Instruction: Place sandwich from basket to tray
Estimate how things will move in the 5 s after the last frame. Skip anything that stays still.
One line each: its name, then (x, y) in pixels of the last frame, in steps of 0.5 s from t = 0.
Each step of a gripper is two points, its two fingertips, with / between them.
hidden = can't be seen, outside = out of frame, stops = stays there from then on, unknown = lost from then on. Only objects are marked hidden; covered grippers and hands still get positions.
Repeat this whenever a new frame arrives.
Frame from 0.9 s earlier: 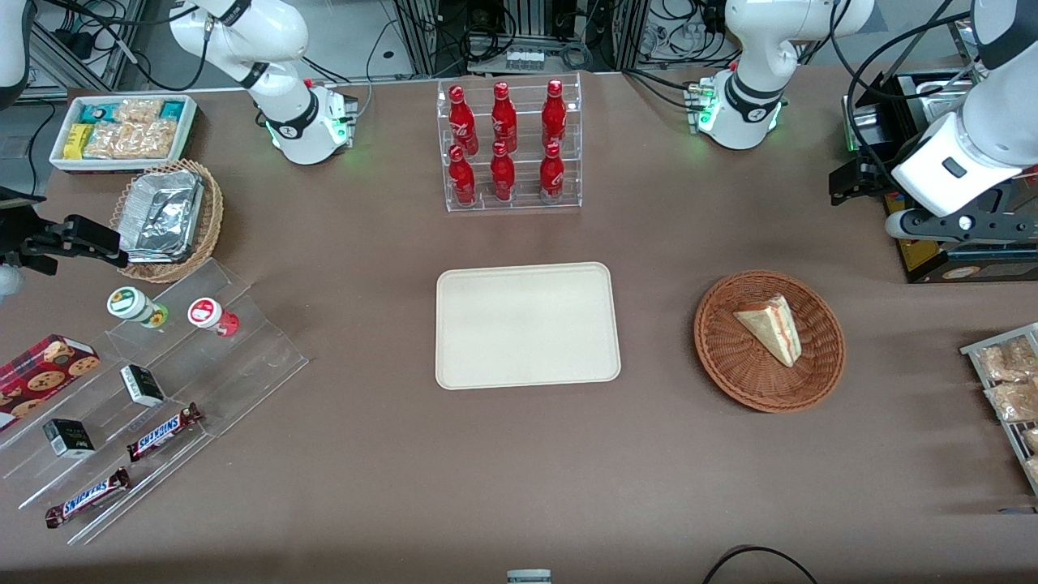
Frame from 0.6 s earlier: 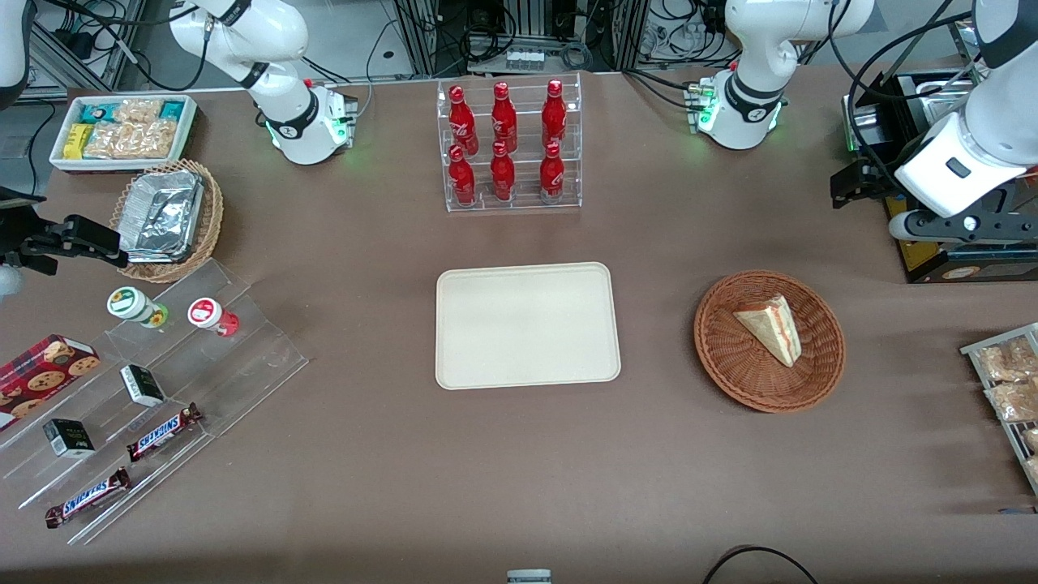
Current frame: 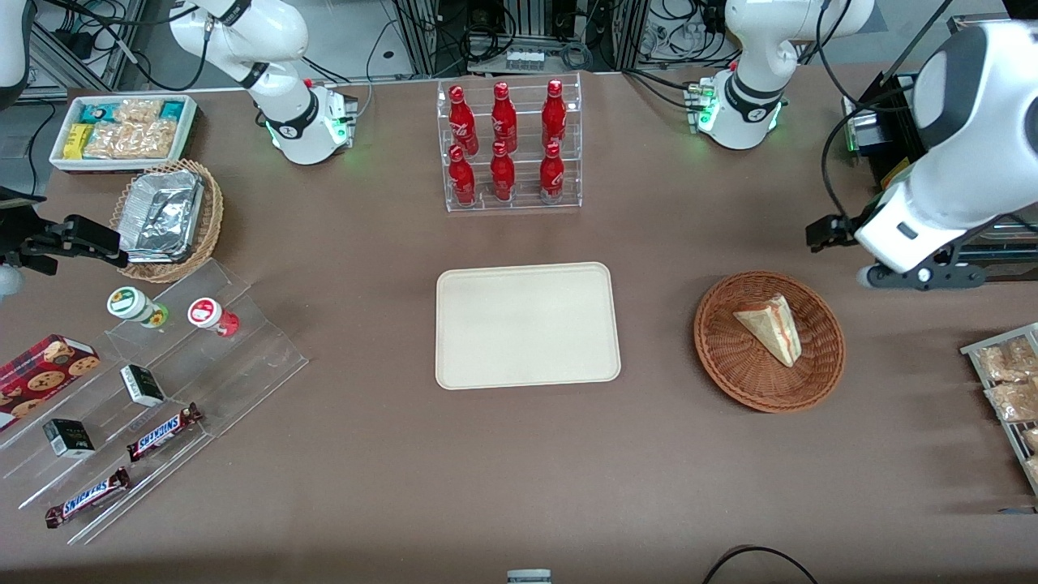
triangular sandwich: (772, 328) (772, 328) (772, 328) (772, 328) (772, 328) (772, 328) (772, 328) (767, 324) (707, 324) (629, 327) (567, 329)
gripper: (816, 246)/(878, 246) (796, 278)/(850, 272) (781, 295)/(826, 278) (779, 320)/(812, 290) (768, 333)/(798, 303) (756, 333)/(784, 305) (760, 326)/(776, 311) (766, 312)/(773, 307) (702, 304)/(710, 302) (616, 306)/(625, 305) (550, 313)/(558, 312)

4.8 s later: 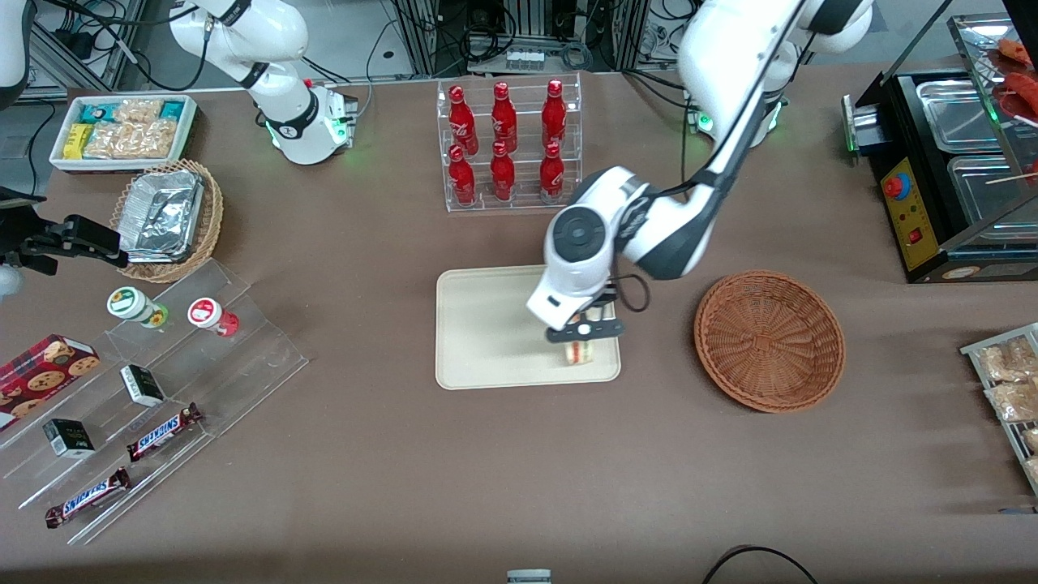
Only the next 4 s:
triangular sandwich: (579, 329) (549, 327) (525, 326) stops
gripper: (572, 311)/(581, 310) (530, 312)/(538, 311) (521, 308)/(529, 307) (515, 309)/(523, 308) (501, 311)/(537, 306) (495, 302)/(541, 295) (520, 304)/(570, 298) (578, 307)/(633, 301) (660, 310)/(718, 307)

